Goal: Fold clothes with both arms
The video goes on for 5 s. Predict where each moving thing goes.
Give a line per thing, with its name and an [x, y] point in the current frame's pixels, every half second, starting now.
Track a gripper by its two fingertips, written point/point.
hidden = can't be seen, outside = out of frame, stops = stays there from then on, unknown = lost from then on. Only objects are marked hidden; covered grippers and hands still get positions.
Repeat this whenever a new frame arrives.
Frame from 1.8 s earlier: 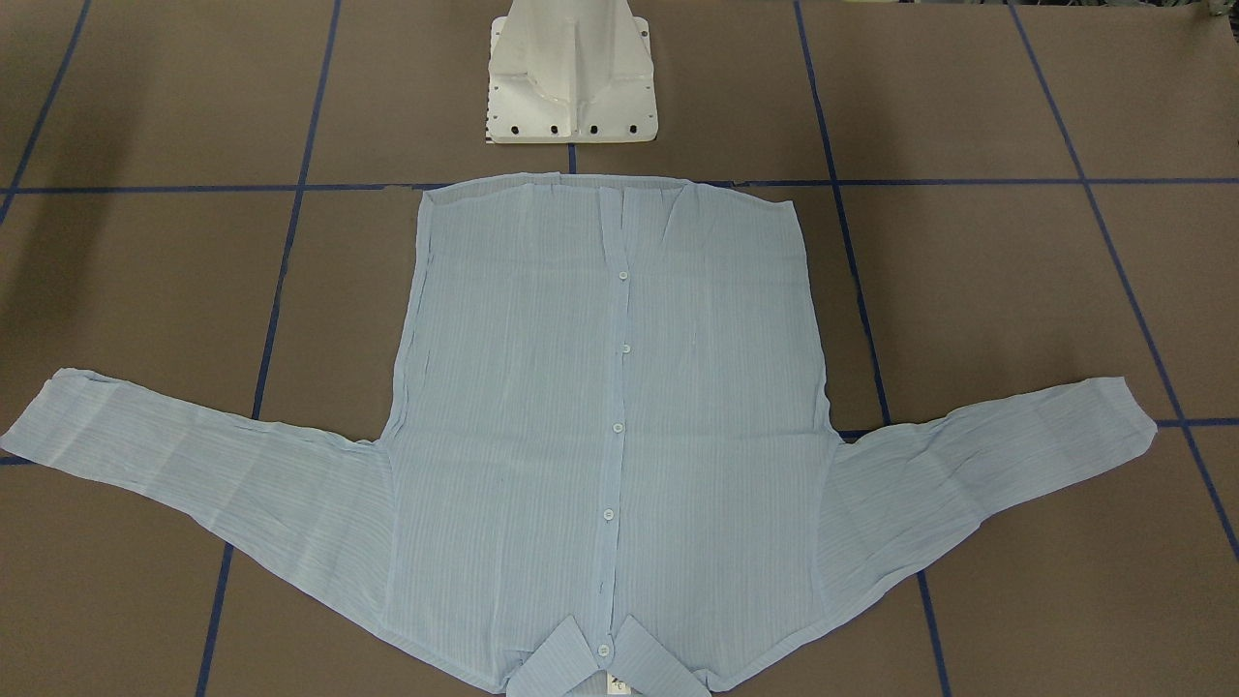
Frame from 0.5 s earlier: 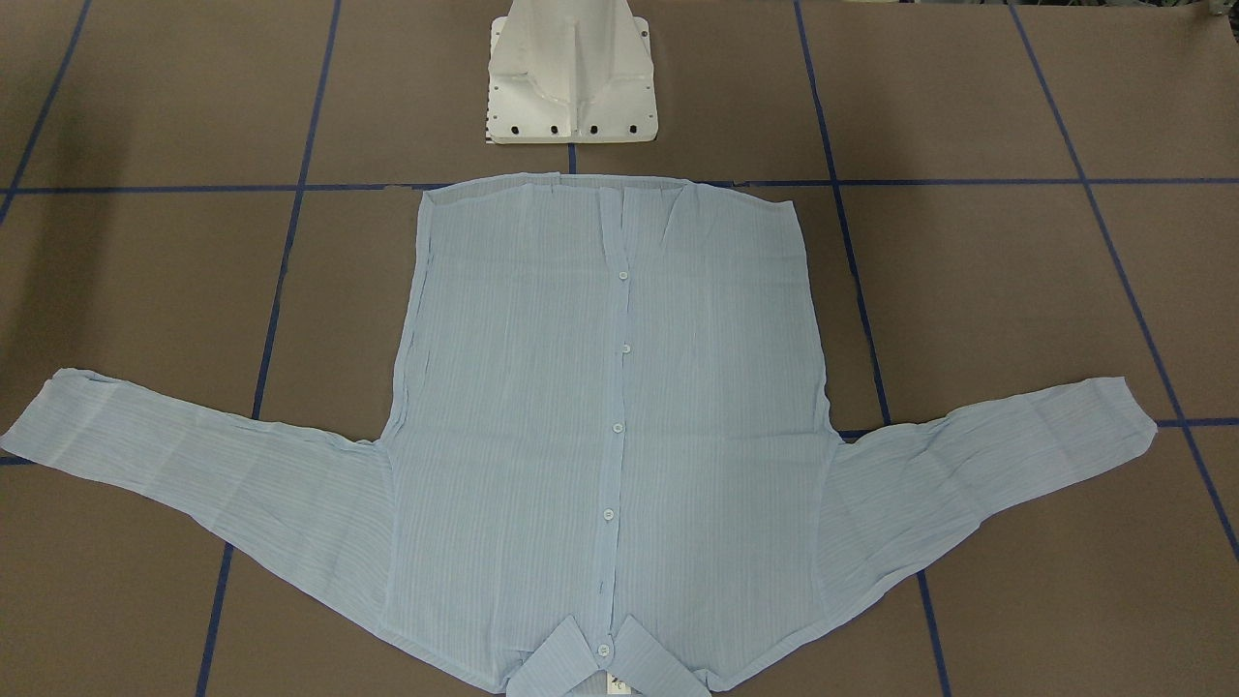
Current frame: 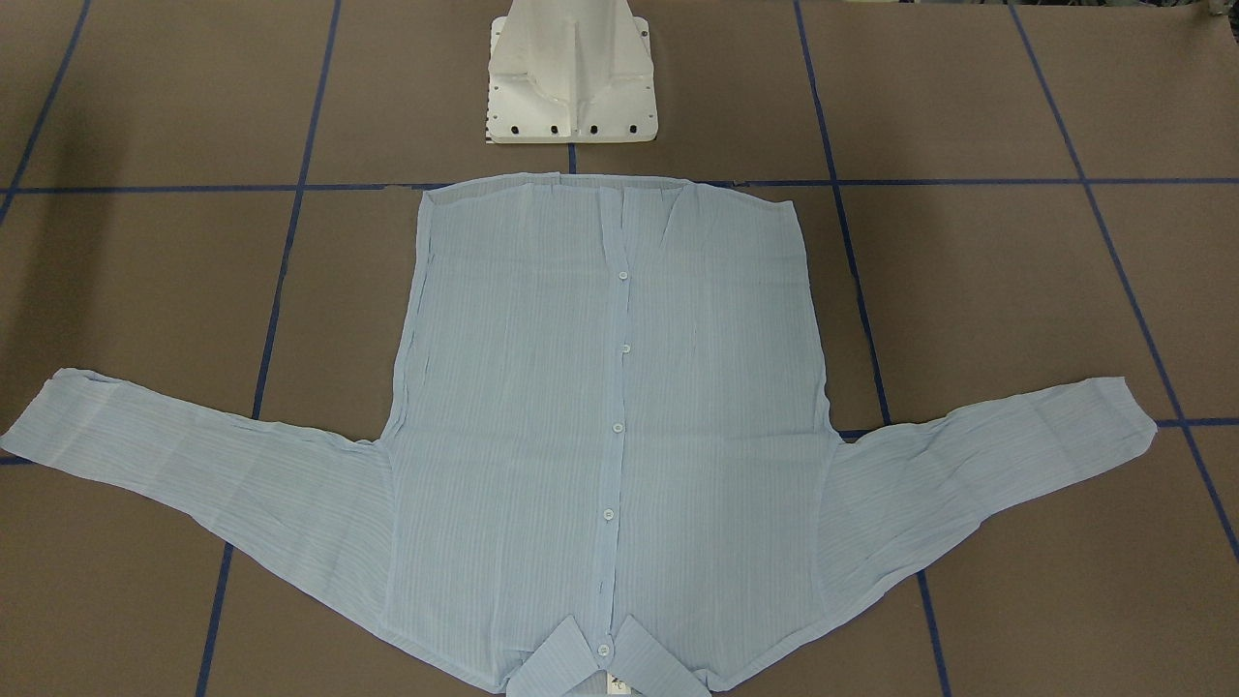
light blue button-up shirt: [596, 445] [596, 445] [596, 445] [596, 445] [596, 445] [596, 445] [598, 445] [600, 445] [613, 445] [627, 445] [639, 444]
robot's right gripper: outside outside outside [24, 411]/outside [41, 433]/outside [43, 434]/outside [26, 442]/[20, 444] [42, 438]/[41, 438] [126, 409]/[126, 409] [364, 404]/[364, 404] [528, 403]/[527, 403]

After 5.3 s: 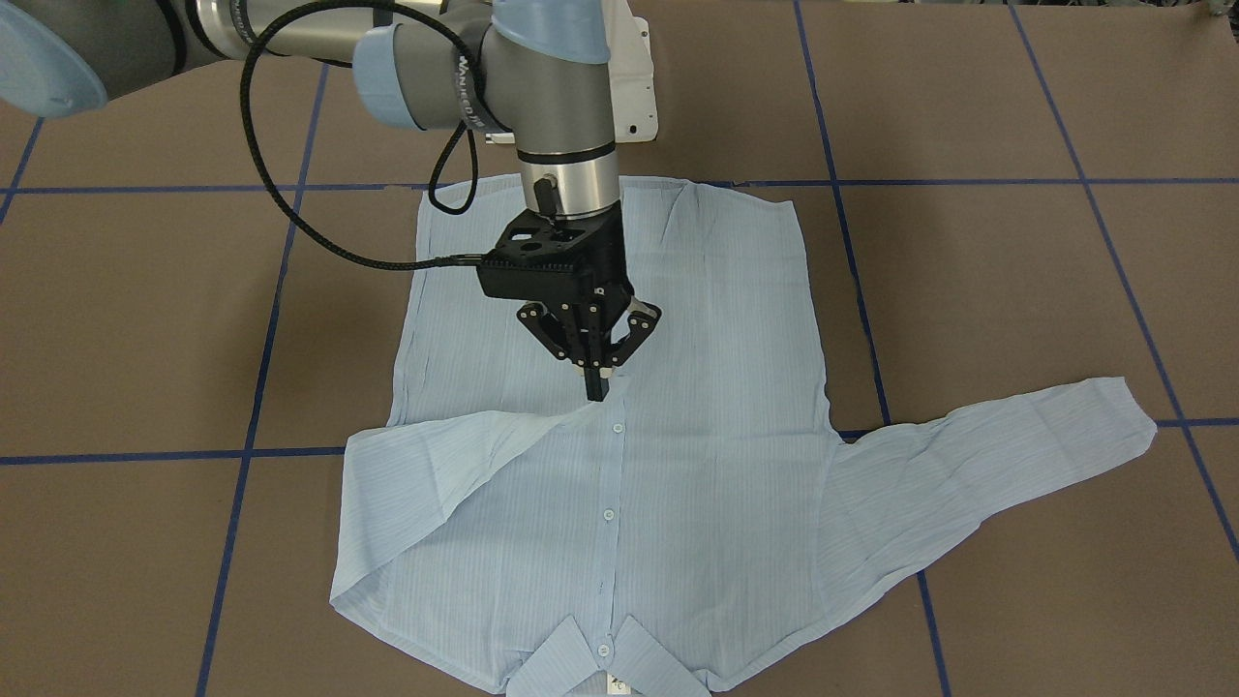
robot's left gripper: outside outside outside outside outside outside/[1220, 283] [1211, 343]/[1146, 322] [1173, 388]/[1123, 378] [1151, 403]/[1105, 396] [1134, 398]/[1089, 391] [1135, 387]/[1091, 379]
robot's right gripper: [597, 399]/[597, 399] [688, 403]/[688, 403] [752, 420]/[719, 414] [785, 417]/[708, 401] [651, 407]/[561, 391] [354, 344]/[257, 351] [136, 303]/[39, 326] [34, 276]/outside [20, 274]/outside stops

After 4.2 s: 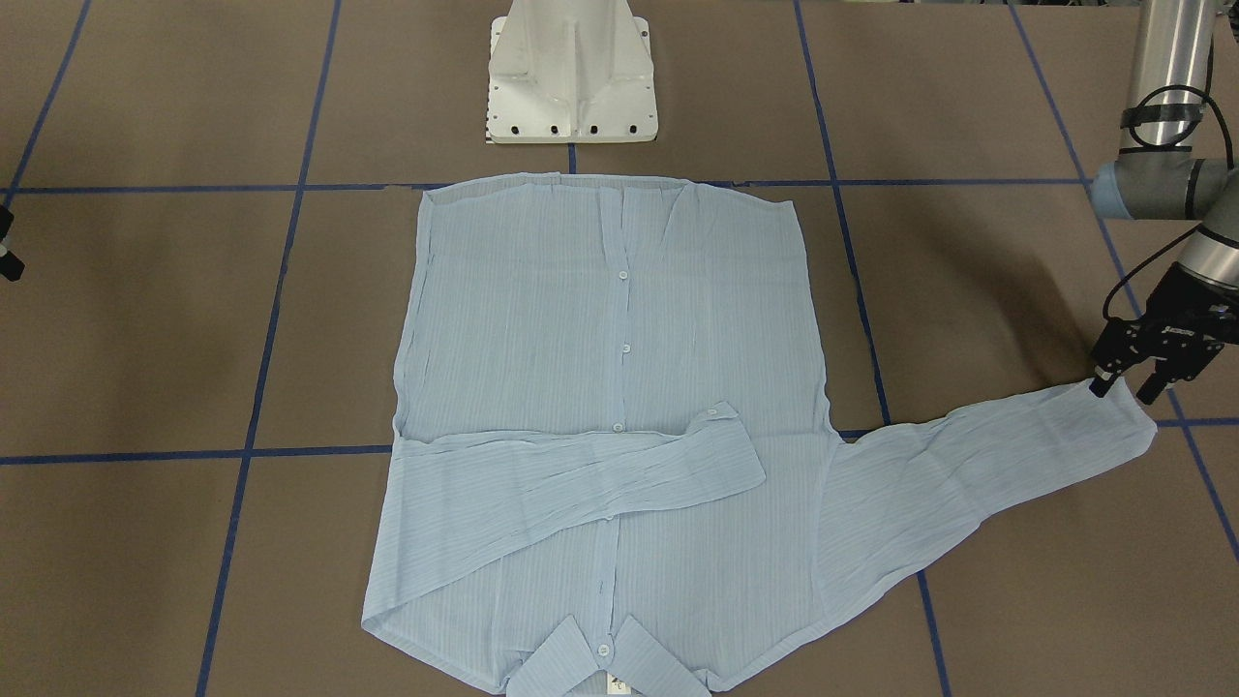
light blue button-up shirt: [650, 441] [650, 441] [650, 441] [650, 441] [649, 441] [648, 441] [644, 441] [634, 440] [625, 439] [620, 438] [614, 436]
robot's left gripper: [1140, 402]/[1095, 395] [1135, 393]/[1090, 385] [1133, 386]/[1091, 378] [1125, 387]/[1089, 381] [1108, 386]/[1098, 385] [1090, 384]/[1090, 384] [1033, 377]/[1033, 377] [924, 419]/[924, 419] [702, 426]/[701, 426] [577, 410]/[577, 409] [530, 400]/[509, 394]

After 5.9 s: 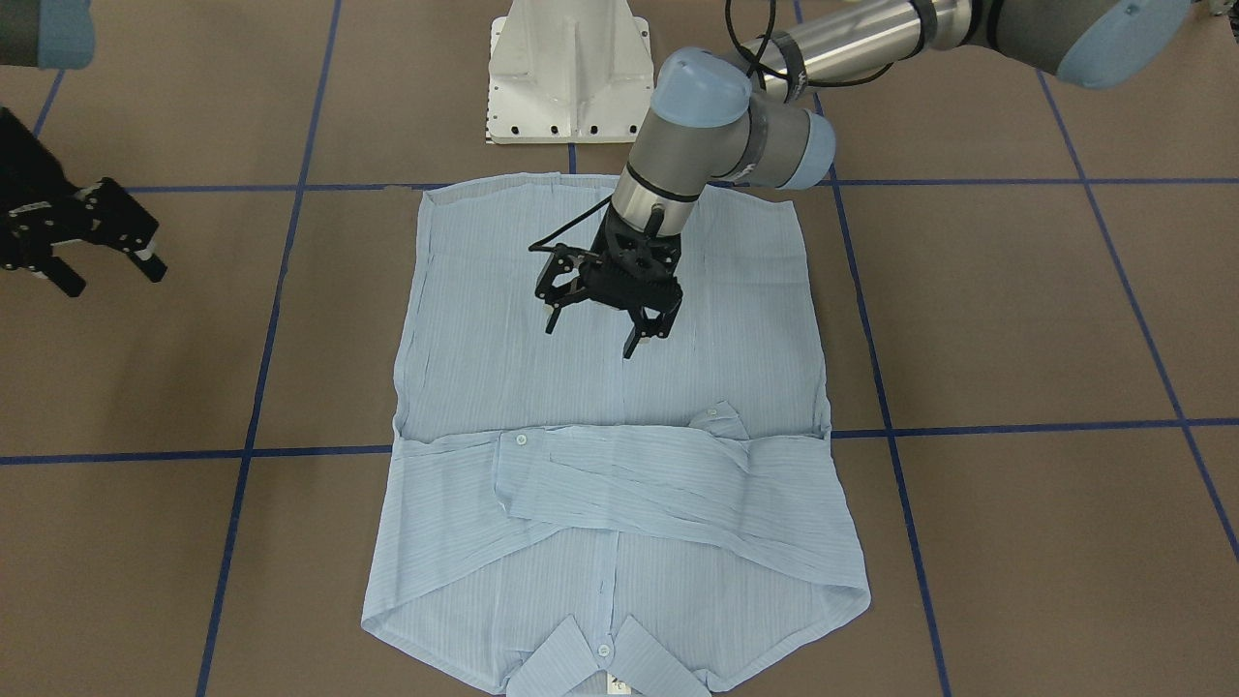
robot's left gripper: [621, 356]/[551, 332] [724, 281]/[657, 254] [807, 248]/[745, 231] [817, 228]/[762, 221] [800, 223]/[775, 222] [795, 221]/[779, 221] [791, 218]/[782, 218] [782, 216]/[782, 216] [775, 213]/[775, 213] stops
robot's right gripper: [155, 278]/[78, 292] [331, 240]/[265, 246] [387, 192]/[323, 193] [394, 186]/[331, 188] [395, 187]/[332, 188] [396, 187]/[332, 188] [396, 187]/[333, 188] [398, 187]/[336, 188] [407, 190]/[352, 188] [425, 195]/[384, 193] [450, 197]/[411, 196]

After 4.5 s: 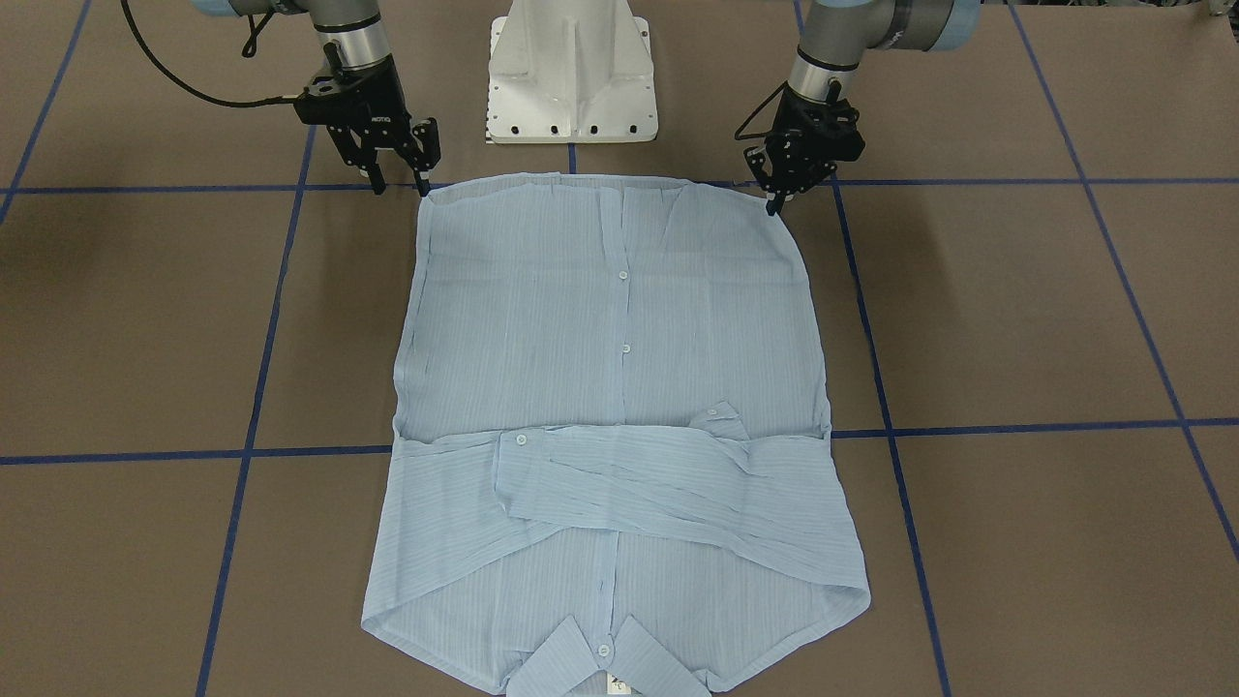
light blue button-up shirt: [612, 436] [612, 436] [612, 436] [612, 436] [612, 436] [602, 380] [587, 292] [585, 262] [589, 306] [593, 347] [599, 360]
robot's left gripper: [772, 215]/[771, 215] [771, 215]/[770, 215] [771, 216]/[771, 216] [773, 217]/[773, 217] [774, 217]/[774, 217] [755, 183]/[754, 183] [734, 17]/[734, 16] [746, 12]/[745, 12] [741, 141]/[741, 141] [770, 248]/[770, 248] [802, 337]/[802, 337]
robot's right gripper: [425, 195]/[384, 193] [450, 197]/[411, 196] [445, 199]/[411, 198] [438, 198]/[416, 197] [427, 200]/[427, 200] [402, 161]/[402, 161] [372, 58]/[372, 58] [376, 51]/[375, 51] [405, 115]/[405, 115] [419, 214]/[419, 214] [429, 326]/[429, 326]

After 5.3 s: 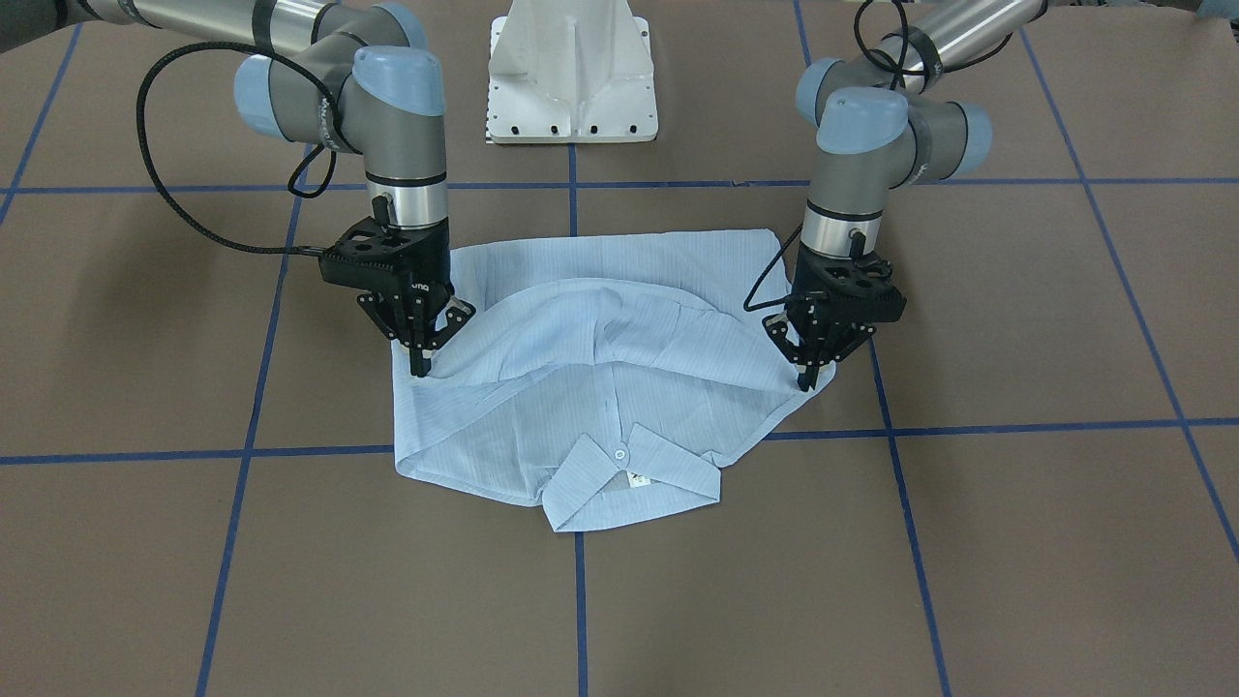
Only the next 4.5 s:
robot's left gripper: [806, 387]/[806, 387] [820, 407]/[820, 407] [825, 408]/[824, 408] [838, 408]/[835, 408] [876, 392]/[819, 379] [850, 315]/[788, 300] [798, 272]/[745, 258] [777, 262]/[746, 255] [774, 259]/[743, 251] [763, 259]/[755, 257]
robot's right gripper: [422, 373]/[422, 372] [392, 400]/[391, 400] [377, 412]/[377, 412] [376, 416]/[372, 415] [399, 398]/[336, 385] [397, 385]/[323, 371] stops

